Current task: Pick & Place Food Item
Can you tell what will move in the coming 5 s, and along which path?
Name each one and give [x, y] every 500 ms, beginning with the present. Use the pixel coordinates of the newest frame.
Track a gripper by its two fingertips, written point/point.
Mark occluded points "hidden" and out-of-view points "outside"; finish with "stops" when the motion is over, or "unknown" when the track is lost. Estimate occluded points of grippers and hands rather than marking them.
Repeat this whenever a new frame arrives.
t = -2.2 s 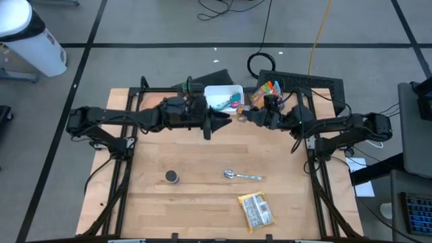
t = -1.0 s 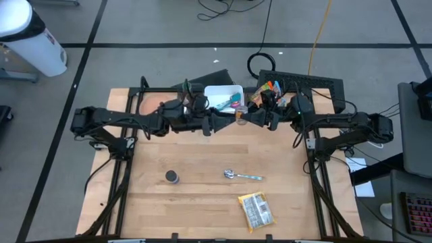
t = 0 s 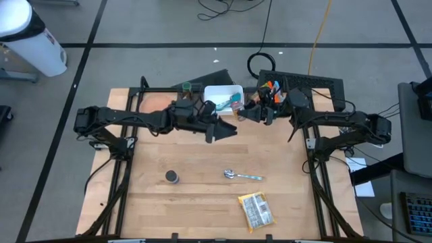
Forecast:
small clear spice jar: [239, 111] [240, 109] [240, 108] [240, 107] [240, 109] [240, 119] [236, 126] [236, 129] stops
robot's left gripper: [237, 128]/[237, 133] [236, 122]/[237, 124] [236, 114]/[237, 115] [236, 109]/[237, 110] [235, 113]/[236, 114] [227, 100]/[227, 102] [239, 109]/[240, 111] [238, 119]/[239, 120] [236, 127]/[236, 129] [236, 125]/[237, 127] [234, 129]/[235, 131]
robot's right gripper: [237, 112]/[234, 110] [238, 109]/[234, 107] [238, 109]/[234, 107] [238, 108]/[234, 106] [237, 111]/[234, 109] [237, 117]/[234, 115] [233, 126]/[230, 125] stops

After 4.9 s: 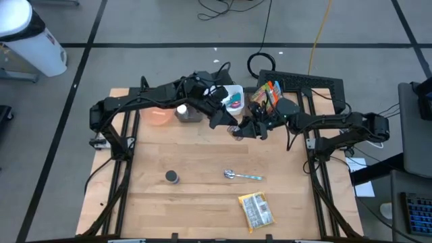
small clear spice jar: [235, 133] [238, 123] [243, 107] [244, 102] [245, 100] [246, 99] [246, 98] [246, 95] stops
robot's left gripper: [234, 130]/[234, 132] [239, 109]/[240, 111] [227, 101]/[228, 103] [231, 104]/[233, 107] [236, 107]/[239, 110] [243, 106]/[248, 110] [247, 100]/[251, 105] [246, 95]/[251, 100] [247, 95]/[250, 99] [246, 94]/[251, 99] [246, 92]/[251, 96]
robot's right gripper: [233, 128]/[230, 126] [236, 122]/[232, 120] [241, 107]/[237, 106] [243, 101]/[239, 100] [244, 100]/[239, 98] [244, 97]/[240, 95] stops

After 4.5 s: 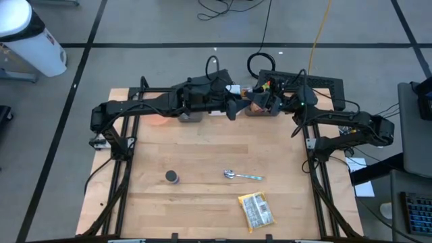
robot's left gripper: [246, 94]/[251, 99] [246, 92]/[251, 96] [246, 91]/[250, 95] [247, 93]/[250, 97] [248, 96]/[249, 98] [248, 97]/[250, 100] [248, 104]/[249, 107] [246, 114]/[246, 117] [239, 117]/[239, 119] [226, 105]/[227, 106] [222, 97]/[228, 96]
robot's right gripper: [243, 97]/[240, 94] [243, 96]/[240, 94] [243, 96]/[240, 94] [243, 97]/[239, 94] [242, 98]/[239, 95] [242, 99]/[239, 96] [241, 101]/[238, 98] [239, 102]/[237, 98] [238, 106]/[236, 102] [238, 109]/[236, 105] [242, 107]/[241, 103]

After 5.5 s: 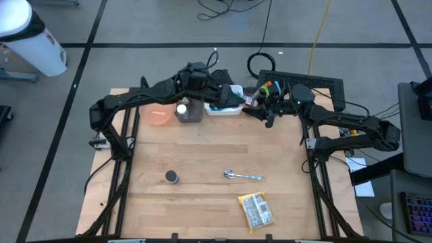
robot's left gripper: [239, 105]/[245, 101] [241, 101]/[247, 97] [243, 106]/[250, 102] [240, 110]/[248, 106] [237, 113]/[245, 110] [242, 108]/[249, 104] [245, 106]/[251, 101] [246, 108]/[252, 102] [246, 110]/[253, 105] stops

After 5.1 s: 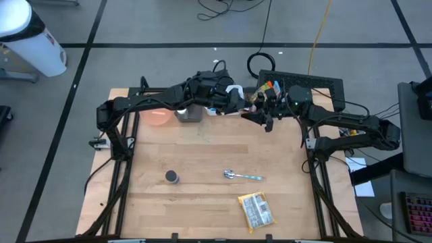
small clear spice jar: [248, 108] [249, 109] [250, 109] [250, 106] [248, 105] [245, 110] [242, 122] [239, 131] [237, 143] [234, 161] [233, 171]
robot's left gripper: [246, 110]/[252, 106] [247, 108]/[251, 106] [249, 108]/[252, 106] [246, 104]/[250, 104] [246, 105]/[250, 105] [241, 112]/[245, 112] [238, 123]/[241, 124] [234, 131]/[238, 132] [235, 132]/[239, 133] [238, 133]/[243, 134] [240, 134]/[242, 135]
robot's right gripper: [239, 116]/[239, 111] [239, 116]/[238, 111] [239, 107]/[239, 105] [239, 97]/[240, 95] [236, 98]/[236, 97] [234, 105]/[234, 104] [232, 120]/[232, 120] [229, 130]/[229, 130] stops

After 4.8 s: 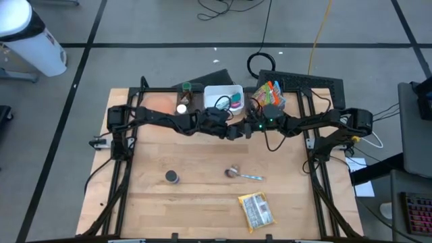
metal spoon with blue patterned handle: [243, 175] [243, 175] [243, 175] [243, 175] [243, 175] [243, 175] [243, 175] [243, 175] [242, 175] [238, 175] [234, 173]
robot's left gripper: [239, 133]/[243, 134] [241, 136]/[242, 137] [228, 142]/[228, 145] [205, 140]/[205, 144] [205, 136]/[205, 142] [196, 127]/[196, 132] [198, 120]/[199, 124] [204, 123]/[205, 127] [205, 128]/[206, 133] stops
robot's right gripper: [228, 128]/[228, 128] [228, 130]/[228, 130] [233, 130]/[229, 130] [231, 115]/[228, 116] [214, 139]/[211, 133] [227, 155]/[226, 144] [239, 177]/[233, 168] [240, 179]/[231, 169] [244, 176]/[236, 166] [239, 174]/[234, 165] [235, 171]/[231, 161]

